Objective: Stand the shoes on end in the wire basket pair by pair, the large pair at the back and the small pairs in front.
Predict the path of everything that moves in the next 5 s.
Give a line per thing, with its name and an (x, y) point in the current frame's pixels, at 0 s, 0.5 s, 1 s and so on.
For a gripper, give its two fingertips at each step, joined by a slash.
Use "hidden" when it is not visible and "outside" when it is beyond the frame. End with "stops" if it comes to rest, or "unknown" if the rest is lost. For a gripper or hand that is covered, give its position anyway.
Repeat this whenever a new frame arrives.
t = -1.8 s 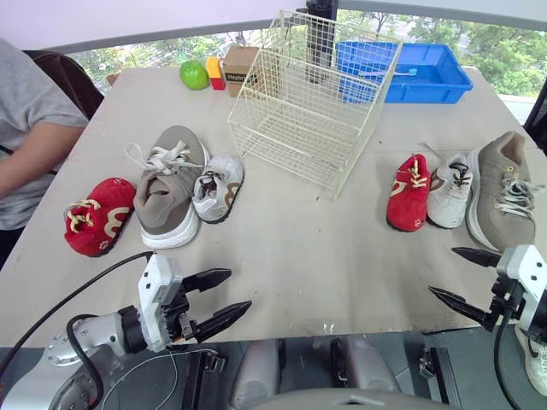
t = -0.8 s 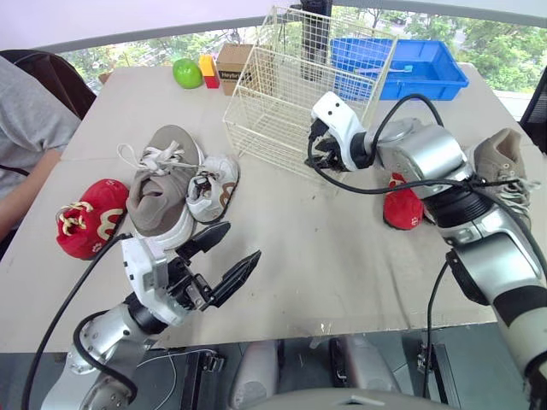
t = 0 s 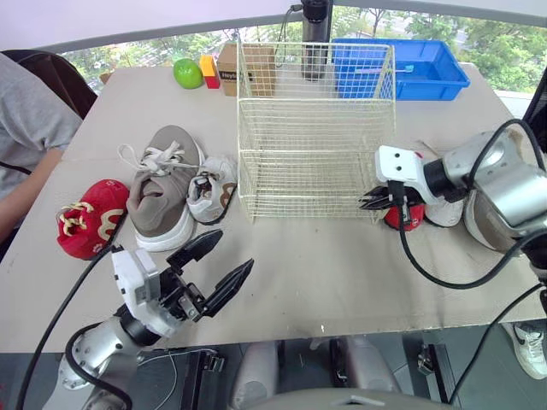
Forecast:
cream wire basket: (316, 132) (315, 142) (315, 142) (318, 142) (320, 143) (319, 142) stops
large grey sneaker: (168, 187) (168, 187) (168, 187) (173, 182) (161, 87) (215, 69) (285, 74) (338, 79) (319, 81) (310, 81) (315, 54)
left gripper: (223, 231)/(254, 260) (215, 237)/(245, 265) (88, 245)/(138, 234) (150, 206)/(163, 203) (132, 115)/(140, 114) (158, 94)/(166, 96) (201, 95)/(206, 98) (241, 96)/(245, 100) (275, 99)/(279, 104) (289, 97)/(293, 102) (285, 70)/(289, 75)
right gripper: (360, 199)/(359, 207) (354, 218)/(354, 225) (344, 202)/(344, 245) (331, 194)/(328, 239) (324, 142)/(313, 191) (333, 105)/(324, 141) (344, 73)/(342, 92) (351, 49)/(353, 55) (335, 52)/(337, 60) (327, 54)/(329, 61) (307, 24)/(308, 31)

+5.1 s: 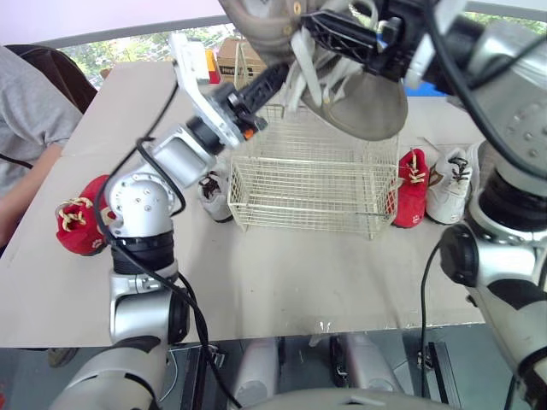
large grey sneaker: (316, 47) (290, 17) (279, 67) (293, 73) (297, 74) (294, 76) (292, 77) (289, 76) (285, 75) stops
large grey sneaker: (500, 190) (500, 190) (500, 190) (500, 190) (500, 190) (498, 189) (497, 189) (485, 141) (471, 80) (412, 24) (370, 15)
left gripper: (284, 63)/(288, 68) (231, 7)/(236, 8) (251, 60)/(256, 66) (250, 65)/(265, 86) (245, 61)/(264, 89) (302, 157)/(323, 195) (320, 192)/(343, 231) (318, 186)/(344, 224) (315, 175)/(343, 211) (273, 172)/(306, 199) (252, 164)/(289, 190)
right gripper: (302, 17)/(303, 24) (422, 129)/(396, 159) (452, 137)/(409, 184) (431, 166)/(395, 211) (472, 174)/(431, 200) (491, 181)/(479, 189) (502, 183)/(499, 188) (497, 128)/(494, 134) (489, 59)/(485, 66) (432, 9)/(429, 15) (391, 4)/(389, 11)

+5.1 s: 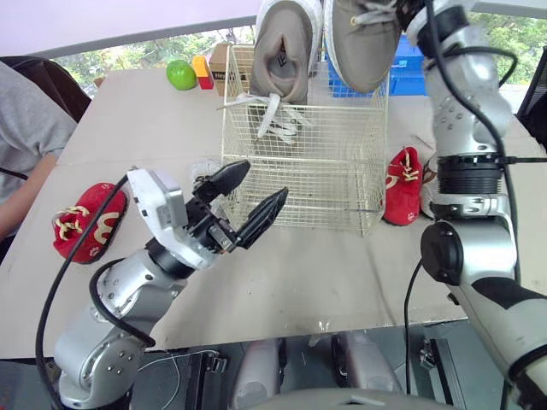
cream wire basket: (306, 138) (302, 140) (297, 142) (296, 143) (306, 142) (312, 141) stops
large grey sneaker: (285, 75) (275, 76) (266, 76) (261, 77) (275, 76) (284, 75) stops
large grey sneaker: (363, 15) (350, 37) (336, 59) (328, 77) (346, 78) (357, 79) stops
small white shoe: (209, 192) (206, 195) (203, 197) (202, 198) (210, 195) (213, 193) (213, 193) (205, 181) (232, 177) (288, 184) (344, 190)
left gripper: (250, 162)/(287, 189) (245, 170)/(282, 196) (241, 177)/(276, 203) (235, 185)/(269, 210) (224, 194)/(256, 216) (187, 207)/(223, 214) (182, 208)/(220, 206) (192, 195)/(212, 193) (216, 185)/(224, 190) (258, 180)/(263, 195) (299, 175)/(303, 201)
right gripper: (385, 5)/(382, 12) (375, 37)/(370, 46) (366, 69)/(358, 79) (362, 95)/(349, 109) (380, 99)/(351, 127) (368, 153)/(347, 199) (355, 191)/(343, 244) (356, 189)/(343, 242) (355, 181)/(346, 226) (353, 171)/(349, 203) (351, 162)/(352, 181)

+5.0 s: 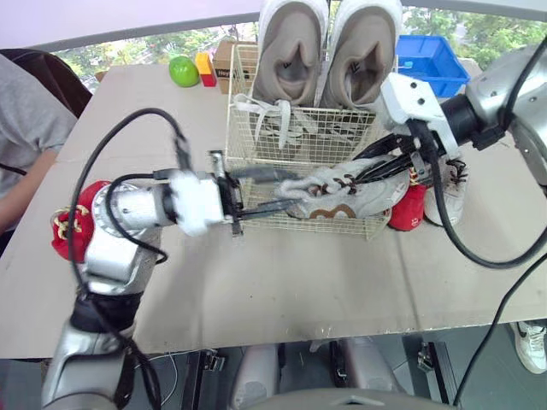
cream wire basket: (313, 141) (313, 141) (313, 141) (313, 141) (313, 139) (311, 138) (311, 137) (313, 138) (310, 139) (306, 139) (300, 139)
large grey sneaker: (359, 79) (359, 79) (359, 79) (359, 79) (362, 78) (359, 77) (359, 76) (362, 77) (357, 77) (353, 77) (346, 75)
small white shoe: (344, 190) (313, 154) (283, 119) (244, 53) (263, 88) (267, 119) (273, 135) (278, 136) (276, 136) (272, 137) (265, 137)
small white shoe: (443, 189) (443, 189) (443, 189) (443, 189) (443, 189) (443, 189) (445, 189) (448, 188) (445, 187) (444, 186) (462, 128)
left gripper: (299, 175)/(303, 201) (283, 150)/(287, 168) (267, 124)/(271, 135) (236, 63)/(240, 69) (253, 100)/(257, 107) (256, 124)/(260, 138) (244, 86)/(251, 118) (243, 71)/(257, 110) (293, 173)/(313, 217) (311, 212)/(334, 258) (308, 210)/(331, 255)
right gripper: (351, 162)/(352, 181) (356, 149)/(348, 175) (362, 135)/(344, 169) (374, 125)/(350, 164) (388, 144)/(362, 186) (396, 151)/(370, 191) (416, 165)/(389, 200) (446, 176)/(421, 196) (451, 182)/(441, 190) (448, 181)/(446, 186) (472, 125)/(469, 131)

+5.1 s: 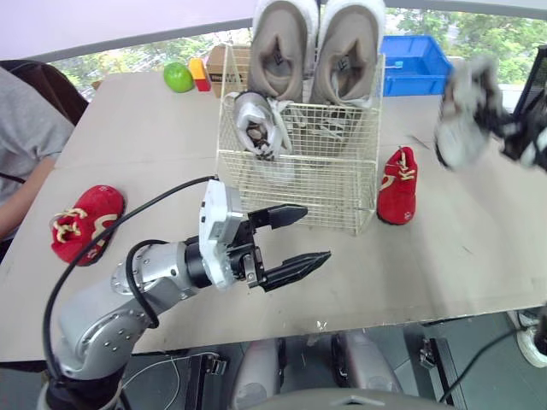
cream wire basket: (299, 138) (299, 138) (301, 138) (302, 138) (302, 138) (315, 134) (336, 125) (336, 125) (336, 125) (330, 127) (326, 129)
large grey sneaker: (279, 71) (279, 71) (283, 71) (284, 71) (284, 71) (305, 65) (341, 55) (340, 55) (340, 55) (330, 58) (323, 60)
large grey sneaker: (344, 75) (338, 75) (345, 75) (348, 75) (348, 75) (369, 74) (402, 72) (397, 72) (397, 72) (390, 73) (385, 74)
small white shoe: (263, 138) (263, 138) (266, 138) (267, 137) (267, 136) (275, 123) (289, 102) (288, 102) (288, 102) (282, 109) (277, 114)
small white shoe: (466, 114) (366, 60) (339, 112) (328, 129) (321, 138) (323, 137) (332, 130) (329, 130) (329, 130) (326, 136) (324, 140)
left gripper: (308, 209)/(331, 254) (277, 200)/(304, 231) (248, 201)/(278, 231) (241, 204)/(270, 232) (239, 206)/(268, 234) (239, 209)/(269, 235) (242, 211)/(273, 236) (246, 209)/(277, 235) (246, 211)/(276, 238) (244, 213)/(274, 241) (243, 213)/(272, 242)
right gripper: (479, 111)/(475, 117) (383, 53)/(377, 59) (362, 115)/(353, 127) (350, 129)/(334, 154) (341, 131)/(317, 171) (334, 131)/(313, 165) (327, 130)/(319, 143) (332, 133)/(321, 145) (337, 138)/(332, 147) (340, 155)/(338, 163) (341, 156)/(339, 170)

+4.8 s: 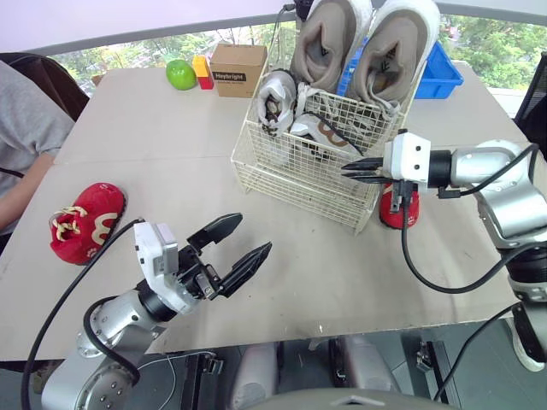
cream wire basket: (326, 129) (326, 129) (321, 131) (318, 132) (317, 132) (314, 132) (313, 132) (314, 132) (317, 131) (322, 129) (330, 127)
large grey sneaker: (323, 60) (323, 60) (309, 64) (301, 65) (300, 65) (297, 65) (296, 65) (297, 65) (301, 64) (307, 63) (316, 61)
large grey sneaker: (385, 74) (385, 74) (373, 70) (365, 67) (365, 67) (365, 67) (364, 67) (365, 67) (368, 66) (373, 65) (381, 65)
small white shoe: (277, 114) (277, 114) (273, 124) (271, 131) (270, 131) (267, 131) (266, 131) (267, 131) (270, 129) (275, 126) (284, 124)
small white shoe: (324, 140) (324, 140) (322, 142) (322, 143) (322, 143) (319, 143) (317, 143) (318, 142) (322, 139) (334, 136) (358, 135)
left gripper: (243, 215)/(272, 243) (244, 210)/(273, 239) (243, 212)/(272, 240) (243, 212)/(274, 241) (244, 210)/(274, 240) (244, 209)/(275, 238) (252, 210)/(283, 238) (256, 210)/(288, 237) (256, 208)/(286, 235) (256, 206)/(286, 233) (259, 204)/(287, 232)
right gripper: (341, 167)/(341, 174) (342, 138)/(336, 164) (343, 145)/(342, 158) (339, 133)/(339, 159) (324, 104)/(316, 135) (315, 111)/(306, 141) (310, 122)/(303, 142) (312, 127)/(307, 140) (323, 124)/(318, 135) (344, 122)/(339, 131) (380, 122)/(373, 128)

